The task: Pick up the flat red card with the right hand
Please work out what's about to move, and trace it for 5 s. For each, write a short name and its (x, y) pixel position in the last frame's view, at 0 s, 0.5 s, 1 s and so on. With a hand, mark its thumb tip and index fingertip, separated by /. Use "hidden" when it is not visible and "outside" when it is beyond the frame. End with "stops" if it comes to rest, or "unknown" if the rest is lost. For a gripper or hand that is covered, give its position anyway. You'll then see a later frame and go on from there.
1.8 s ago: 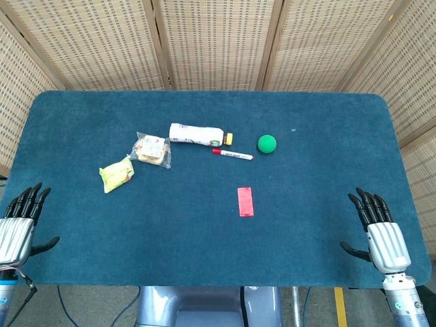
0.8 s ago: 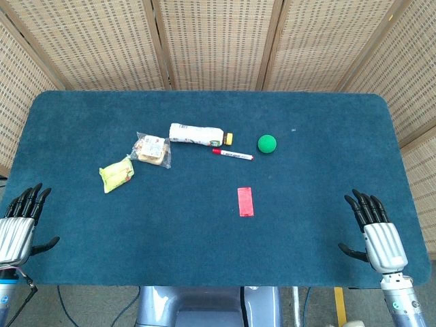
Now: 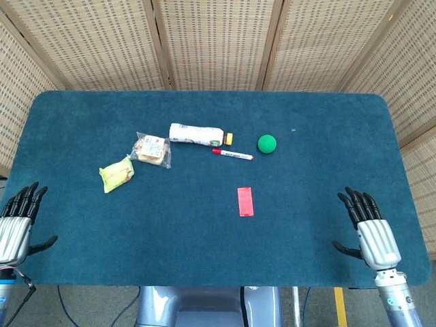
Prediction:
right robot hand: (333, 242)/(338, 193) (286, 226)/(287, 177) (252, 219)/(251, 172) (239, 219)/(237, 178) (237, 220)/(234, 183) (239, 220)/(236, 183) (243, 218)/(240, 182) (245, 209)/(241, 177) (247, 206)/(242, 173) (247, 214)/(243, 176) (244, 218)/(241, 180)

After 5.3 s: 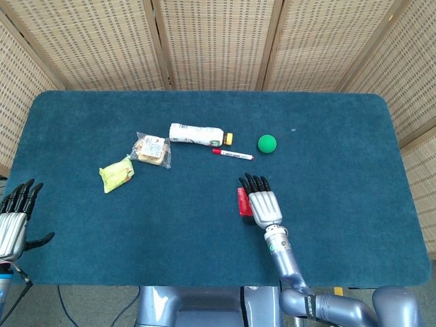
flat red card: (245, 202) (245, 201) (245, 200) (245, 201) (245, 201) (245, 201) (245, 200) (245, 200) (245, 200) (244, 199) (239, 194)
right robot hand: (243, 217)/(239, 178) (244, 216)/(240, 179) (243, 213)/(240, 179) (246, 215)/(246, 206) (246, 216)/(246, 207) (245, 215)/(245, 208) (245, 214)/(246, 210) (245, 214)/(246, 211) (244, 212)/(245, 210) (242, 208)/(243, 205) (238, 198)/(239, 195)

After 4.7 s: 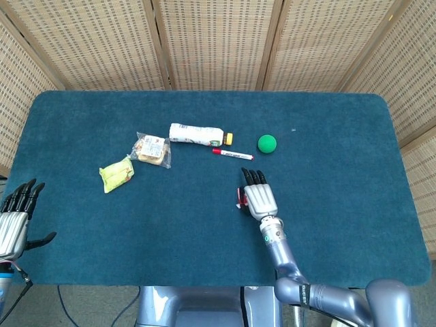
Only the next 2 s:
flat red card: (243, 198) (237, 191) (242, 174) (256, 202) (267, 225)
right robot hand: (241, 205)/(242, 202) (236, 193)/(236, 189) (240, 176)/(240, 172) (259, 203)/(259, 200) (274, 225)/(275, 221)

